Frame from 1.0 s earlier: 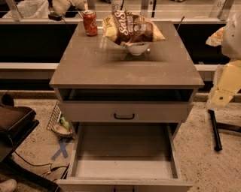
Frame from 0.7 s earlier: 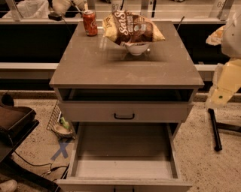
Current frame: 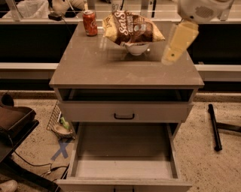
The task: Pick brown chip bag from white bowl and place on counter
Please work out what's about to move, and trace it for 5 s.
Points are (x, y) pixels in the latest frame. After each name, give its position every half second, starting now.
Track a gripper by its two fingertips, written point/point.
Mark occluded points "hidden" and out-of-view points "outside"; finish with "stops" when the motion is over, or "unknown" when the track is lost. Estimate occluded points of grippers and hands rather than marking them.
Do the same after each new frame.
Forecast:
robot gripper: (166, 64)/(165, 58) (155, 55)/(154, 50) (146, 48)/(145, 44) (140, 41)/(140, 36) (136, 35)/(137, 31) (135, 34)/(136, 30) (133, 40)/(135, 31) (131, 45)/(133, 33) (127, 42)/(130, 32) (126, 40)/(129, 34) (126, 39)/(128, 35)

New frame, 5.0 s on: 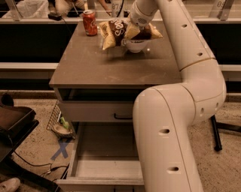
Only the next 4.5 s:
brown chip bag: (128, 32) (130, 22) (133, 10) (128, 2) (118, 6) (109, 16) (104, 32) (102, 42) (101, 44) (102, 51)
robot gripper: (126, 39)/(128, 35) (128, 25)/(130, 21) (130, 12)/(132, 8) (124, 3)/(126, 1) (115, 7)/(117, 4) (108, 17)/(110, 14) (101, 35)/(104, 30) (99, 45)/(101, 41) (98, 47)/(100, 43) (99, 49)/(101, 40)

